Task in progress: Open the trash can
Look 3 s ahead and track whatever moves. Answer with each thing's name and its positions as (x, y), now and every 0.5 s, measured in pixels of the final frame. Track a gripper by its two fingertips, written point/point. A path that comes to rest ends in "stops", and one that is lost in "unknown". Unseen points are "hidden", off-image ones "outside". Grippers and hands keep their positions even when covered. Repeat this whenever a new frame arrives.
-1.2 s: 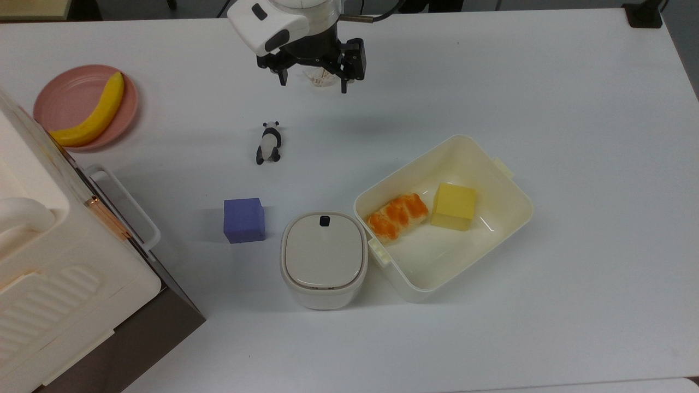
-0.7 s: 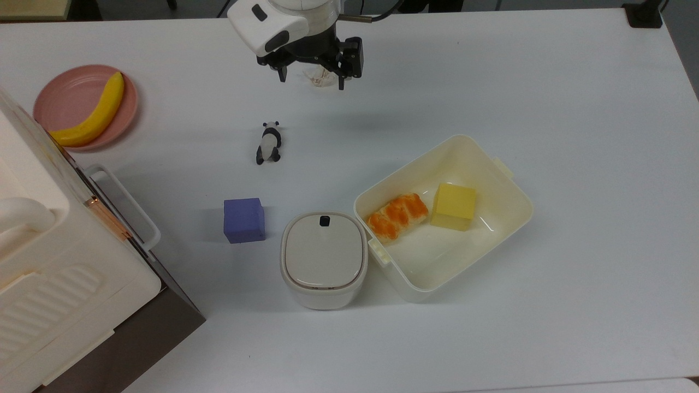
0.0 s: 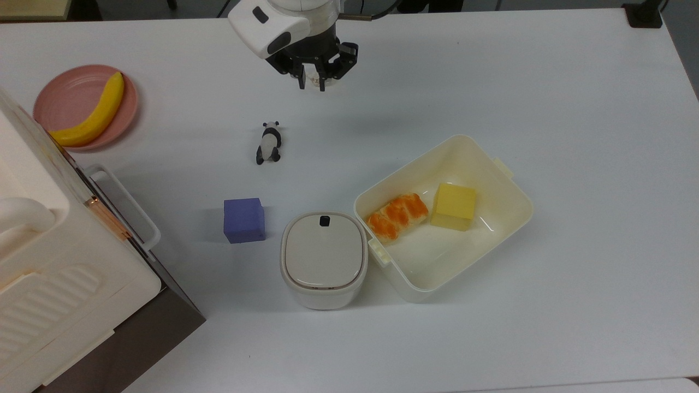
gripper: (304, 85)/(324, 87) (310, 124)/(310, 124) (305, 181)/(305, 181) (304, 231)/(305, 231) (304, 234)/(305, 234) (286, 179)/(289, 179) (262, 119)/(310, 126)

